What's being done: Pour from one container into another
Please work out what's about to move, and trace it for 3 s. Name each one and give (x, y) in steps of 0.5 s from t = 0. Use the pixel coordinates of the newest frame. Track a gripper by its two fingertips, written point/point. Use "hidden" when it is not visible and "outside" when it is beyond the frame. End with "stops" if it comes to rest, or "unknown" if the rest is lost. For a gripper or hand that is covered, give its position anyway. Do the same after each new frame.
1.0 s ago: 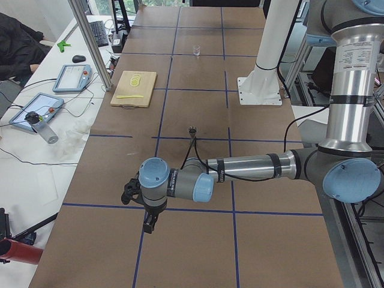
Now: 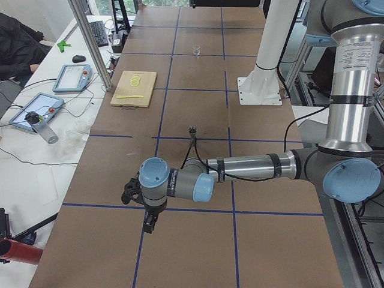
robot's left gripper: (152, 228)/(161, 207) (151, 228)/(161, 207) (152, 229)/(161, 207) (153, 230)/(162, 208) (157, 224)/(165, 203) (160, 221)/(167, 199) (160, 220)/(167, 198)

